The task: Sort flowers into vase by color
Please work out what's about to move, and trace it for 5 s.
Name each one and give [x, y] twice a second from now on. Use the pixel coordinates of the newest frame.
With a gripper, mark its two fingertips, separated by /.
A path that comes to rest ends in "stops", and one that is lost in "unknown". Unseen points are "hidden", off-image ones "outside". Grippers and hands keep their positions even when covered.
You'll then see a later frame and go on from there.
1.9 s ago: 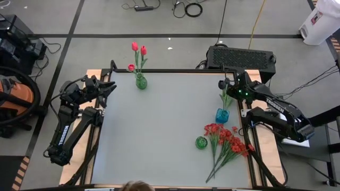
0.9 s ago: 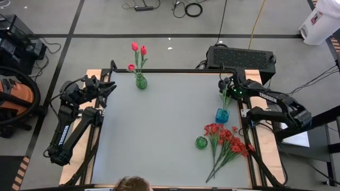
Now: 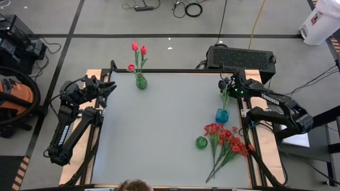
black tulip: [228, 94] [240, 89] [251, 83] [253, 82] [250, 83] [247, 83] [242, 84] [239, 85] [238, 86] [237, 88] [240, 93]
robot's right gripper: [229, 94]/[229, 94] [241, 82]/[241, 82] [252, 78]/[252, 78] [250, 76]/[250, 76] [250, 77]/[250, 77] [250, 78]/[250, 78] [242, 79]/[242, 79] [240, 81]/[240, 81] [239, 83]/[239, 82] [237, 86]/[238, 81] [241, 92]/[244, 86]

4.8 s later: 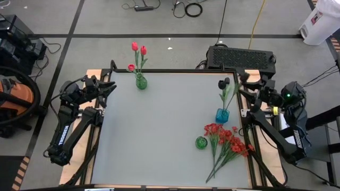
black tulip: [238, 88] [242, 100] stops
robot's right gripper: [238, 90]/[240, 83] [248, 90]/[252, 83] [254, 74]/[261, 71] [244, 70]/[251, 66] [246, 60]/[254, 56] [247, 55]/[254, 52] [244, 60]/[250, 58] [238, 66]/[242, 64] [229, 63]/[233, 63] [222, 65]/[226, 65] [220, 75]/[224, 74]

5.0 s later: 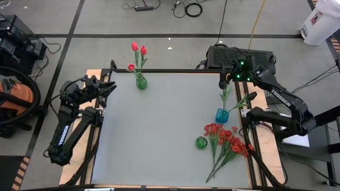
black tulip: [226, 92] [226, 92] [226, 92] [226, 92] [226, 91] [226, 91] [226, 91] [225, 90] [225, 88] [230, 76] [240, 67]
robot's right gripper: [220, 75]/[224, 74] [223, 82]/[227, 82] [224, 87]/[229, 88] [225, 92]/[229, 94] [224, 94]/[228, 96] [222, 95]/[227, 97] [222, 96]/[226, 97] [224, 97]/[224, 97] [223, 93]/[223, 94] [225, 84]/[225, 84] [234, 70]/[234, 70]

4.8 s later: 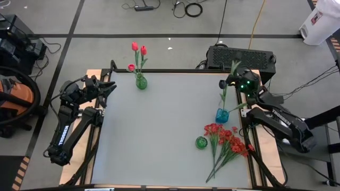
black tulip: [234, 68] [250, 64] [265, 60] [280, 56] [302, 60] [304, 68] [290, 77] [274, 88] [261, 86] [249, 82] [245, 80]
robot's right gripper: [230, 76]/[230, 76] [239, 68]/[239, 68] [255, 63]/[255, 63] [272, 61]/[272, 61] [291, 64]/[291, 64] [293, 73]/[293, 73] [279, 82]/[279, 82] [264, 98]/[264, 98] [253, 93]/[253, 93] [242, 88]/[242, 88] [238, 88]/[238, 88]

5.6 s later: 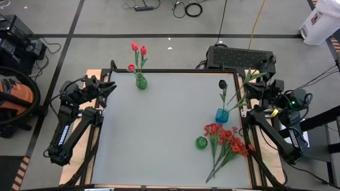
black tulip: [251, 76] [248, 68] [244, 74] [242, 80] [247, 87] [249, 88] [250, 85] [250, 88] [250, 89] [247, 90] [237, 96]
robot's right gripper: [244, 83]/[244, 83] [242, 74]/[242, 74] [239, 78]/[239, 78] [238, 87]/[238, 87] [243, 94]/[243, 94] [244, 94]/[244, 94] [244, 93]/[244, 93] [245, 93]/[245, 93] [245, 98]/[245, 98] [239, 96]/[239, 96] [235, 100]/[235, 100]

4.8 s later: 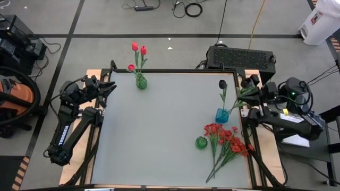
black tulip: [242, 93] [229, 101] [223, 101] [220, 99] [225, 99] [229, 101] [227, 102] [227, 102] [226, 100] [224, 99] [221, 99]
robot's right gripper: [237, 98]/[237, 98] [228, 105]/[228, 105] [221, 103]/[221, 103] [219, 102]/[219, 102] [226, 102]/[226, 102] [227, 106]/[227, 106] [226, 106]/[226, 106] [226, 105]/[226, 105] [225, 104]/[225, 104] [222, 102]/[222, 102] [219, 100]/[219, 100]

